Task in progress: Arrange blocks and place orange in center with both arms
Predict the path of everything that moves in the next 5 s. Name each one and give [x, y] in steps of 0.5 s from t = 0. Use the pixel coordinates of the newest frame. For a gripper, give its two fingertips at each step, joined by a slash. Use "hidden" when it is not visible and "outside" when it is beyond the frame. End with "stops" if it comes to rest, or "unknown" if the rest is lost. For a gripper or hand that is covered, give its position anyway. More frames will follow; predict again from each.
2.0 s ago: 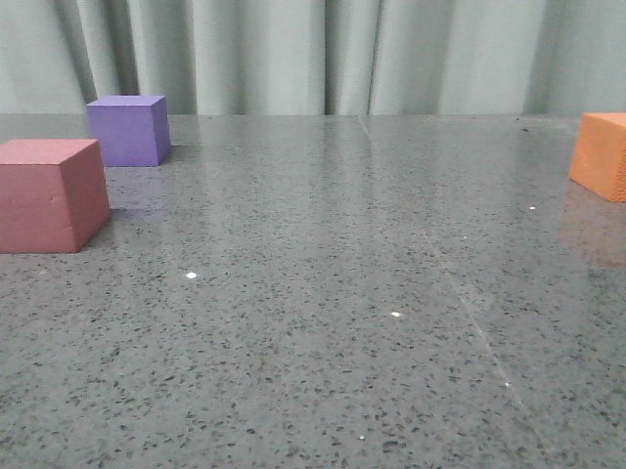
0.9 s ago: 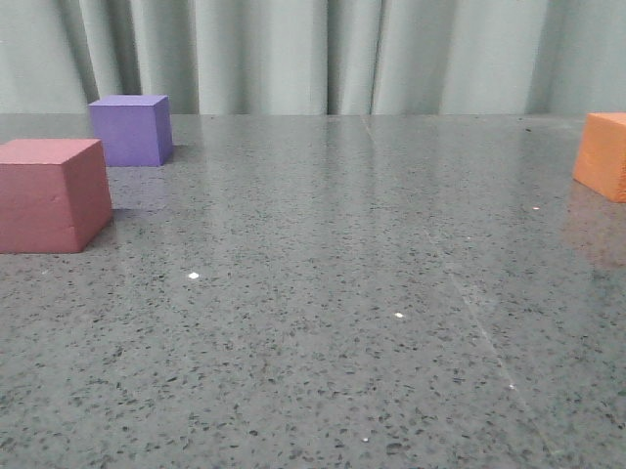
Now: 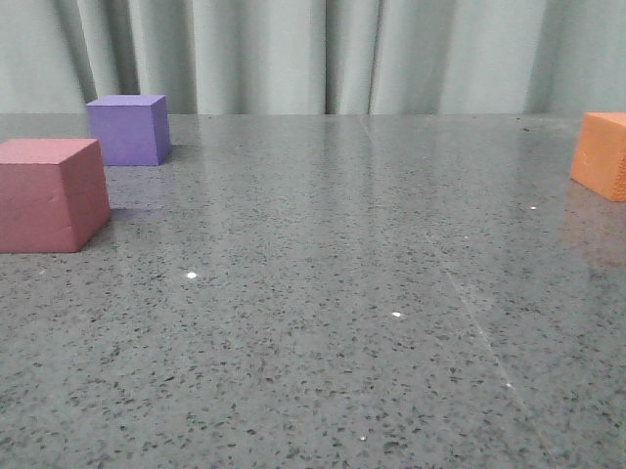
orange block: [623, 156] [623, 156] [623, 156] [623, 156] [603, 152] [496, 133] [389, 113] [338, 117] [323, 136] [309, 154] [309, 154]
right gripper: outside outside [610, 83]/[624, 78] [601, 129]/[624, 123] [571, 159]/[608, 152] [460, 139]/[517, 128] [349, 119]/[427, 105] [301, 87]/[391, 74] [296, 48]/[391, 39] [291, 8]/[392, 3] outside

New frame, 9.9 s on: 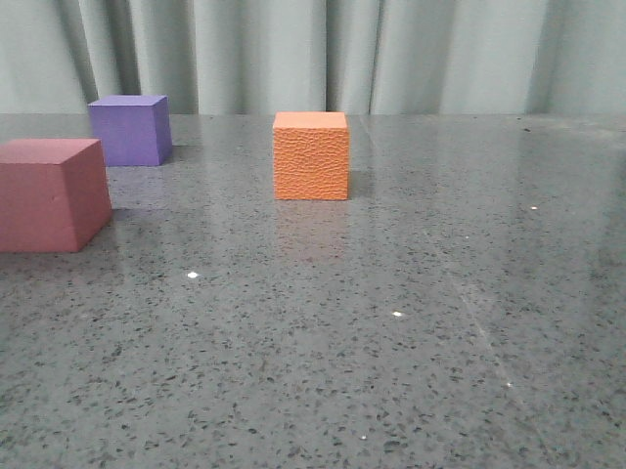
orange block: [309, 154] [309, 154] [309, 154] [305, 144] [285, 91] [266, 37] [172, 46] [64, 85] [82, 132] [92, 142] [93, 149]
left gripper: outside outside outside [256, 94]/[359, 81] [236, 55]/[333, 52] [216, 15]/[307, 23] [118, 30]/[212, 41] [5, 71]/[104, 82] [27, 121]/[120, 130] [39, 131]/[129, 139] [41, 140]/[139, 145]

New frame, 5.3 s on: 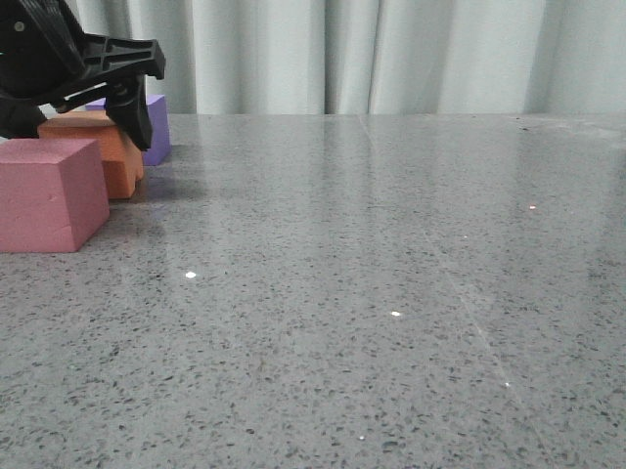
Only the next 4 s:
left gripper: [41, 148]/[146, 150] [39, 144]/[149, 142] [14, 81]/[117, 66] outside outside outside outside outside outside

